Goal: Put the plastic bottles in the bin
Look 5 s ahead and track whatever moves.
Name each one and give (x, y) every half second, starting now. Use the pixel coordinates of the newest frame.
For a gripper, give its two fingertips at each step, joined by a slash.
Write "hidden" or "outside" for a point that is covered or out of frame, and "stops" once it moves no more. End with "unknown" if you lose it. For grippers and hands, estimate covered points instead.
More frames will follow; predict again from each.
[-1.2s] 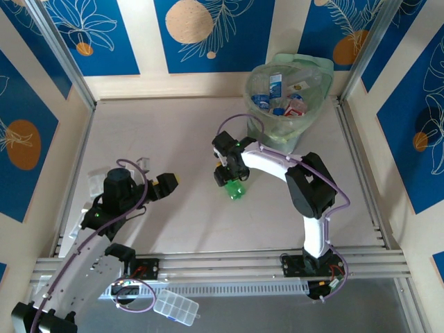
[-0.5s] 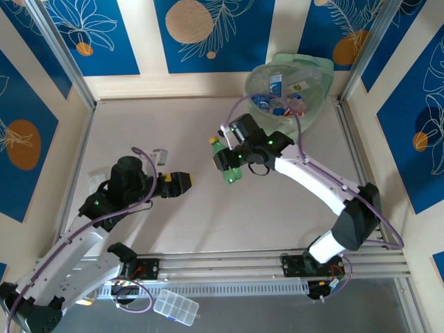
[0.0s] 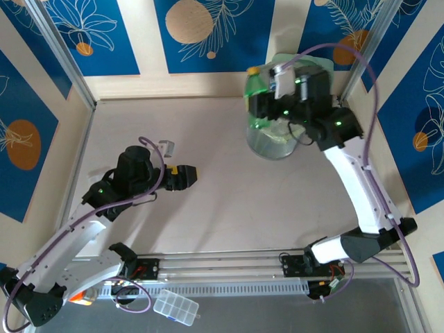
green plastic bottle with yellow cap: (257, 101) (294, 66) (300, 79) (299, 90) (300, 91) stops
robot's left gripper: (178, 168)/(195, 169) (173, 166)/(191, 165) (175, 169)/(192, 168) (175, 171)/(192, 169) (175, 171)/(192, 169) (175, 172)/(192, 170) (173, 171)/(190, 169) (172, 171)/(189, 169) (161, 160)/(183, 161) (140, 154)/(167, 161) (153, 157)/(178, 166)
robot's right gripper: (256, 98)/(272, 95) (296, 61)/(314, 61) (294, 80)/(312, 74) (296, 82)/(314, 73) (300, 83)/(319, 73) (287, 87)/(309, 76) (300, 79)/(310, 77) (296, 88)/(305, 87) (282, 92)/(309, 88) (255, 168)/(277, 149) (254, 182)/(273, 166)

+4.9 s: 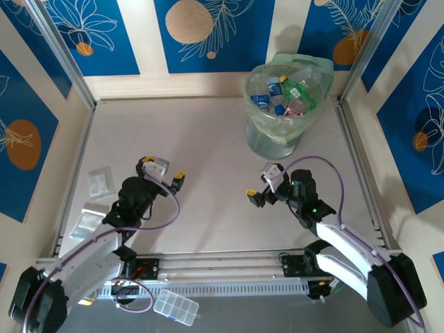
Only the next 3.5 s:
robot's left gripper: (153, 157)/(178, 167) (131, 160)/(156, 163) (128, 167)/(151, 166) (137, 156)/(160, 158) stops
robot's right gripper: (252, 185)/(270, 168) (284, 165)/(307, 163) (288, 160)/(310, 162) (284, 152)/(306, 153) stops

